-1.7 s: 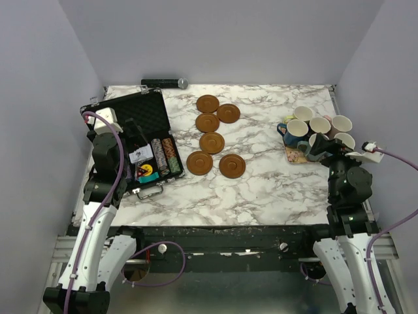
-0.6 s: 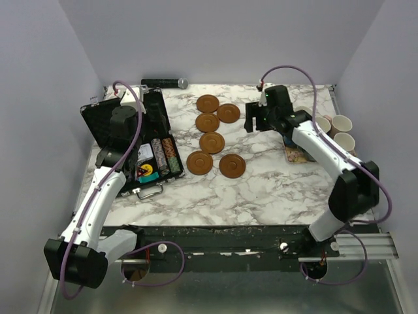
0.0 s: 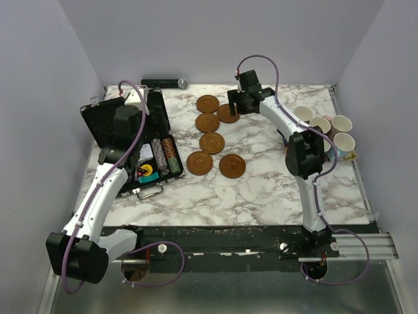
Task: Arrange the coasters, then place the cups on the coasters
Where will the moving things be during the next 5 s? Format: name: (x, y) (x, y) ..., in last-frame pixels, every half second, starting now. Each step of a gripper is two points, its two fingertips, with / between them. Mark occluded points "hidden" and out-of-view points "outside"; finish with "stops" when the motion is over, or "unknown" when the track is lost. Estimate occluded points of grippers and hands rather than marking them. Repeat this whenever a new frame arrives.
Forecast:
round brown wooden coaster: (229, 113) (229, 113) (229, 113) (229, 113) (229, 113) (233, 113) (241, 112) (248, 111) stops
robot's left gripper: (144, 122)/(167, 121) (150, 123)/(172, 123) (196, 104)/(214, 107) (210, 104)/(224, 106) (214, 112)/(226, 112) (219, 113)/(229, 111) (232, 115)/(240, 113) (236, 116)/(247, 114) (216, 87)/(234, 86) (208, 108)/(225, 106) (207, 109)/(224, 107)
robot's right gripper: (232, 114)/(247, 112) (227, 115)/(243, 113) (234, 107)/(249, 107) (248, 106)/(265, 107) (254, 107)/(271, 108) (256, 111)/(273, 112) (256, 112)/(273, 113) (255, 116)/(273, 117) stops

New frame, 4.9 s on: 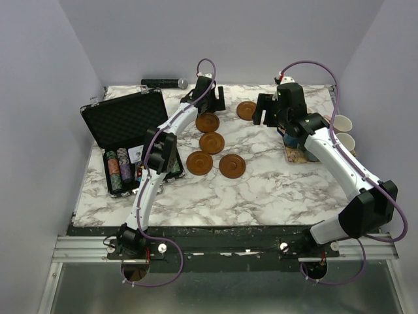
robot's left gripper: (207, 109)/(224, 107) (210, 111)/(224, 110) (222, 122)/(235, 123) (224, 123)/(238, 124) (212, 107)/(227, 108) (211, 118)/(224, 119) (216, 119)/(227, 119) (220, 120)/(234, 121) (218, 123)/(234, 128) (223, 124)/(238, 134) (220, 125)/(235, 134)

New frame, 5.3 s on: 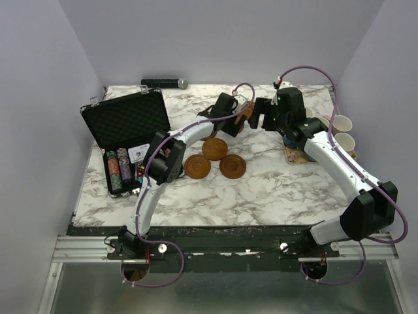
round brown wooden coaster: (233, 123) (231, 121) (230, 120) (228, 118) (227, 118) (225, 118) (225, 118) (225, 118) (225, 118) (227, 118) (232, 120)
robot's left gripper: (222, 122)/(237, 131) (222, 124)/(237, 133) (220, 124)/(236, 132) (219, 126)/(234, 134) (218, 125)/(234, 133) (223, 126)/(239, 134) (222, 120)/(238, 127) (210, 104)/(228, 107) (209, 115)/(225, 117) (215, 116)/(228, 117) (220, 117)/(232, 118)

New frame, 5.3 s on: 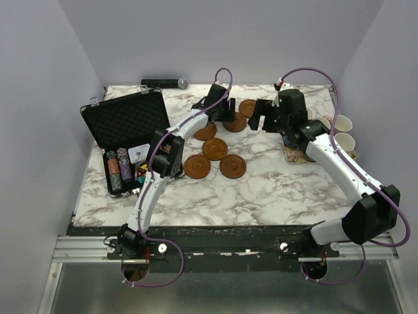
round brown wooden coaster: (204, 130) (204, 130) (204, 130) (204, 130) (204, 130) (207, 131) (212, 133) (215, 134) (217, 135) stops
round brown wooden coaster: (215, 148) (215, 148) (215, 148) (215, 148) (215, 148) (216, 150) (219, 154) (220, 155) stops
round brown wooden coaster: (233, 166) (233, 166) (233, 166) (233, 166) (233, 166) (234, 168) (238, 171) (239, 172) stops
robot's left gripper: (223, 119)/(235, 119) (222, 116)/(238, 117) (190, 107)/(208, 107) (187, 127)/(202, 128) (189, 129)/(201, 130) (195, 130)/(204, 131) (203, 132)/(210, 133) (204, 132)/(211, 133) (208, 134)/(215, 135) (208, 133)/(221, 136) (203, 135)/(221, 138)

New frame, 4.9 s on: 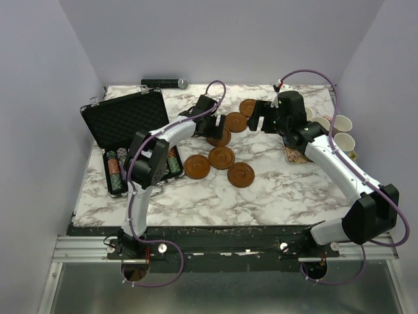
round brown wooden coaster: (197, 166) (197, 166) (198, 170) (202, 178) (206, 183) (206, 183) (206, 183) (206, 183) (206, 183) hidden (229, 201)
robot's left gripper: (204, 134)/(221, 138) (196, 150)/(213, 155) (195, 158)/(212, 163) (199, 167)/(216, 172) (202, 161)/(220, 166) (181, 131)/(201, 133) (175, 131)/(195, 134) stops
robot's right gripper: (248, 122)/(267, 123) (247, 129)/(266, 130) (249, 135)/(267, 136) (251, 141)/(269, 141) (252, 149)/(269, 148) (241, 164)/(257, 159) (218, 187)/(231, 179) (194, 186)/(204, 177) (195, 196)/(205, 185) (204, 204)/(215, 194) (220, 212)/(232, 203)

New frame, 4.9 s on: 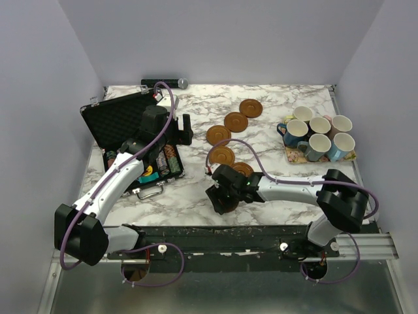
round brown wooden coaster: (225, 200) (238, 205) (252, 207) (258, 208) (258, 208) (259, 207) (261, 205) (263, 203) (265, 201) (268, 198) (268, 199)
robot's left gripper: (172, 131)/(193, 133) (173, 131)/(194, 133) (178, 133)/(199, 137) (197, 167)/(216, 175) (234, 203)/(244, 219) (240, 205)/(248, 220) (246, 203)/(253, 214) (245, 201)/(253, 212) (251, 205)/(258, 217) (255, 206)/(261, 215) (251, 200)/(260, 211)
robot's right gripper: (216, 210)/(227, 201) (229, 212)/(243, 206) (243, 209)/(262, 205) (259, 157)/(280, 159) (275, 135)/(297, 138) (277, 134)/(298, 137) (282, 132)/(304, 134) (284, 133)/(306, 136) (286, 131)/(308, 134) (287, 131)/(309, 133) (291, 130)/(314, 134)

